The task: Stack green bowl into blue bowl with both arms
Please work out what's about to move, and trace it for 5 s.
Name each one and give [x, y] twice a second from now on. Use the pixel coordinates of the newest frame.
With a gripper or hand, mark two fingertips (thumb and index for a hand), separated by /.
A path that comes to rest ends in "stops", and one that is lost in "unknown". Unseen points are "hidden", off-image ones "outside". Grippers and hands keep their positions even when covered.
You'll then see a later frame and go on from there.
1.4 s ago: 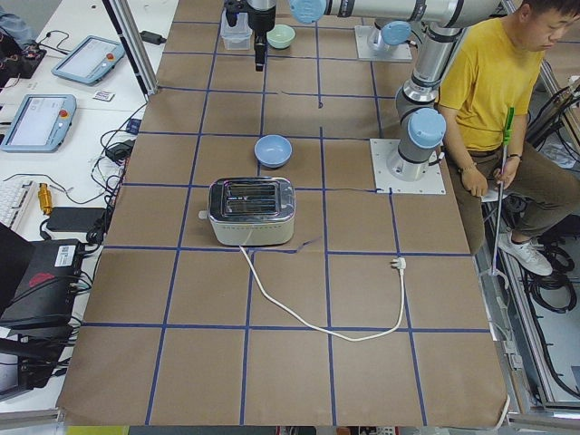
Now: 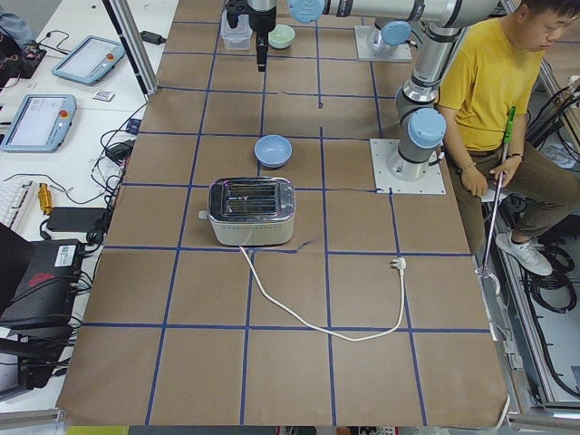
blue bowl: [273, 150] [273, 150] [273, 150] [273, 150] [273, 150] [273, 150] [273, 150] [270, 142] [262, 118] [258, 100] [258, 93]
hand on the left: [487, 187]/[484, 195] [487, 187]/[484, 195] [487, 187]/[484, 195] [487, 187]/[484, 195] [487, 187]/[484, 194] [487, 187]/[484, 194] [487, 187]/[484, 194] [487, 187]/[484, 194] [487, 187]/[484, 194] [494, 170]/[492, 175] [513, 121]/[514, 122]
hand on the right: [491, 171]/[497, 181] [492, 170]/[497, 181] [493, 169]/[497, 181] [494, 169]/[498, 180] [498, 169]/[501, 180] [502, 169]/[504, 179] [504, 170]/[505, 179] [503, 170]/[504, 180] [506, 169]/[509, 178] stops
robot's left gripper: [264, 72]/[264, 54] [264, 73]/[265, 55] [265, 74]/[265, 56] [264, 80]/[264, 61] [264, 124]/[265, 105] [272, 156]/[273, 135] [272, 173]/[274, 155] [275, 174]/[276, 166] [271, 151]/[271, 150] [257, 115]/[257, 114] [256, 100]/[255, 99]
robot's right gripper: outside outside outside outside outside [280, 13]/[283, 1] [280, 35]/[280, 24] [285, 47]/[282, 34] [290, 52]/[287, 39] stops

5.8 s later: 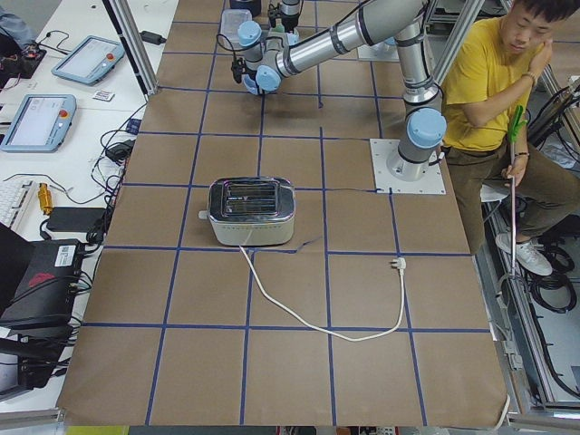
green bowl: [279, 37] hidden hidden hidden hidden hidden [260, 60] [260, 65] [259, 71] [260, 77] [260, 81]
hand on the left: [544, 45]/[549, 39] [555, 61]/[561, 57] [566, 77]/[572, 74] [550, 108]/[554, 109] [523, 146]/[524, 152] [509, 167]/[507, 176] [514, 159]/[513, 169] [520, 152]/[520, 161] [525, 147]/[526, 154] stops
robot's left gripper: [264, 96]/[264, 95] [256, 95]/[255, 85] [253, 96]/[254, 82] [265, 82]/[266, 66] [266, 79]/[266, 61] [261, 79]/[261, 61] stops
robot's right gripper: [288, 51]/[288, 49] [285, 46]/[285, 45] [277, 30]/[277, 29] [265, 28]/[265, 28] [258, 41]/[259, 41] [255, 65]/[255, 64] [251, 77]/[252, 76] [251, 83]/[251, 82] [253, 86]/[253, 85] [251, 86]/[255, 80] [242, 64]/[250, 49]

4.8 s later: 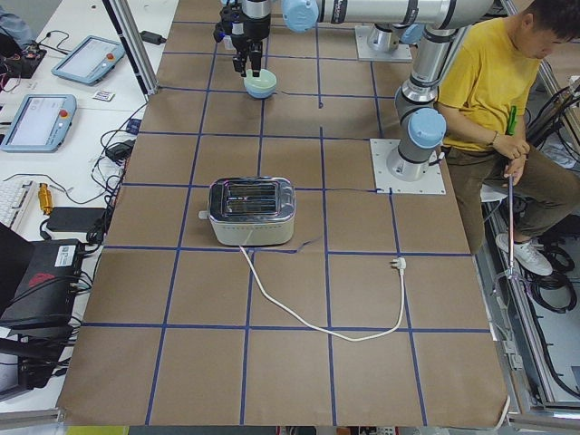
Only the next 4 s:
robot's right gripper: [246, 80]/[253, 67] [242, 47]/[248, 32] [239, 10]/outside outside outside outside outside outside outside

